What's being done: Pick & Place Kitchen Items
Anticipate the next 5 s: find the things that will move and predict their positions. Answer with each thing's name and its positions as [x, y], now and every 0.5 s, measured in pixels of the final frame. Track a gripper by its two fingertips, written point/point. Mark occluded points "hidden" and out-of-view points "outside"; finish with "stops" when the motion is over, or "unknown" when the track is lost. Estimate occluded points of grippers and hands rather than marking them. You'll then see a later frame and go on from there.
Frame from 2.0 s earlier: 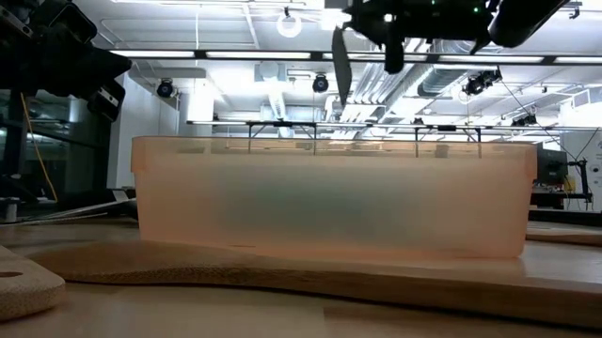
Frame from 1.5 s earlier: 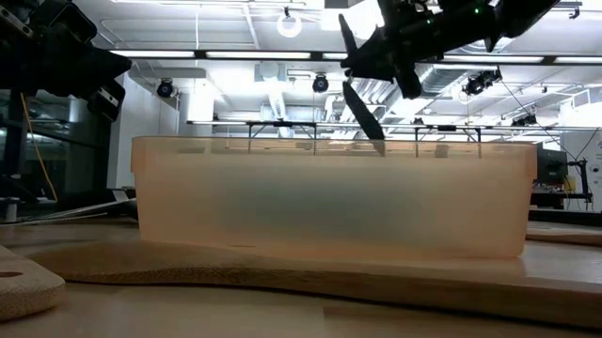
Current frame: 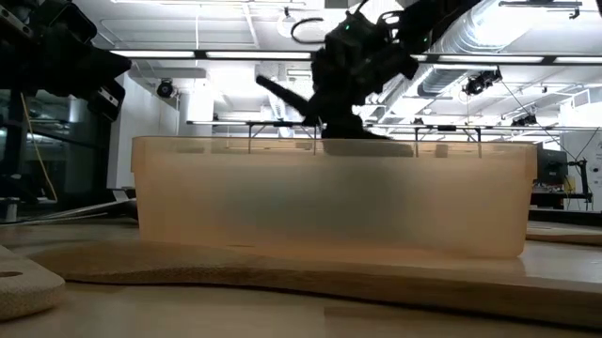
black knife: [323, 126] [320, 141] [317, 157] hidden hidden hidden hidden hidden hidden hidden hidden
robot's right gripper: [302, 126]/[303, 132] [298, 159]/[299, 164] [297, 170]/[298, 175] [297, 171]/[299, 178] [297, 162]/[300, 171] [362, 149]/[369, 156] [483, 156]/[491, 159] [562, 178]/[584, 178] outside outside outside

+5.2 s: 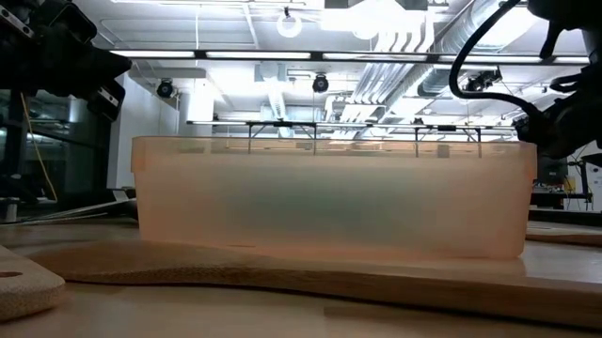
light wooden spatula: [583, 238] [583, 238] [583, 238] [583, 216] [559, 174] [528, 128] [472, 102] [409, 80] [346, 58] [341, 65] [336, 72]
robot's right gripper: outside outside outside outside [592, 195]/outside [519, 148]/[529, 149] [442, 126]/[451, 129] [368, 89]/[375, 93] [344, 63]/[350, 65] [342, 57]/[346, 58] [334, 75]/[336, 77]

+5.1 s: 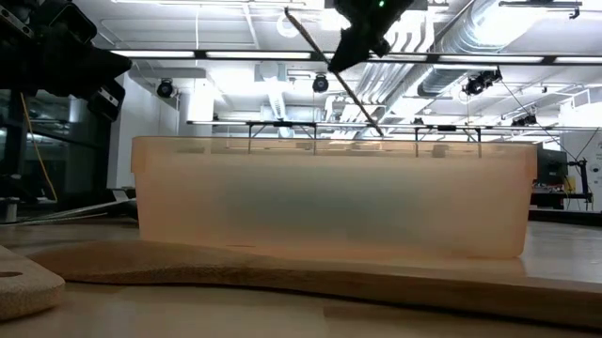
light wooden spatula: [335, 73] [313, 101] [312, 119] [311, 137] [308, 148] hidden hidden hidden hidden hidden hidden
robot's right gripper: [333, 83]/[335, 84] [314, 114]/[317, 115] [311, 151]/[315, 151] [314, 162]/[318, 162] [313, 170]/[316, 170] [308, 170]/[314, 171] [306, 153]/[312, 155] [304, 117]/[309, 125] [338, 90]/[334, 106] [436, 21]/[398, 72] outside/[534, 108]

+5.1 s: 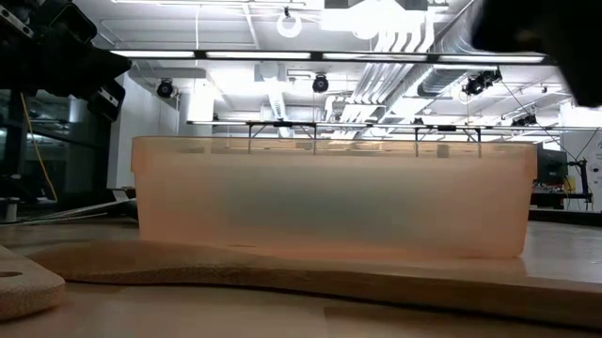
brown wooden spoon: [329, 279] [329, 279] [329, 279] [328, 277] [326, 274] [322, 242] [311, 101] [317, 1] [329, 2] [340, 3] [341, 9]
robot's right gripper: outside/[581, 137] outside outside outside outside outside outside [468, 3]/[462, 31] [357, 2]/[360, 17] [351, 19]/[349, 31] [370, 47]/[365, 57]

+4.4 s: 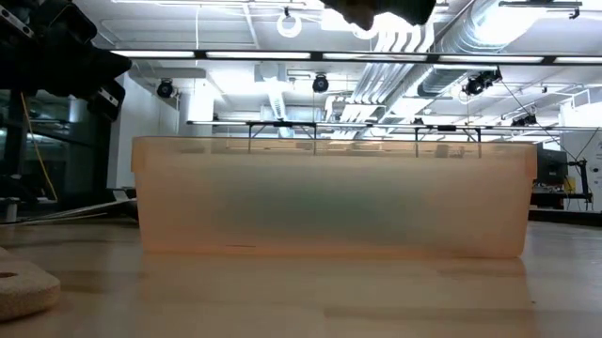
brown wooden spoon: [339, 3] [346, 5] [322, 25] [315, 100] [315, 151] hidden hidden hidden hidden hidden hidden
robot's right gripper: [350, 22]/[350, 33] [369, 40]/[364, 51] [362, 82]/[361, 89] [371, 146]/[373, 147] [349, 178]/[353, 178] [359, 194]/[363, 194] [361, 196]/[365, 195] [358, 191]/[365, 191] [352, 155]/[358, 157] [395, 124]/[393, 132] [469, 116]/[458, 127]

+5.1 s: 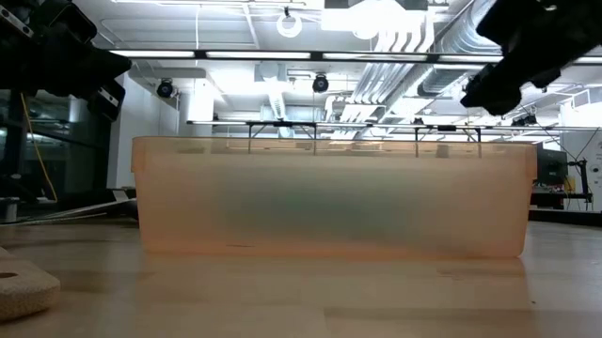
robot's left gripper: [124, 64]/[124, 64] [124, 64]/[124, 64] [124, 64]/[124, 64] [124, 64]/[124, 64] [124, 64]/[124, 64] [124, 64]/[124, 64] [124, 64]/[124, 64] [124, 64]/[124, 64] [124, 64]/[124, 64] [128, 60]/[128, 60] [138, 111]/[138, 101]
robot's right gripper: [473, 112]/[461, 123] [481, 111]/[467, 124] [495, 96]/[478, 109] [492, 94]/[477, 105] [481, 100]/[469, 110] stops

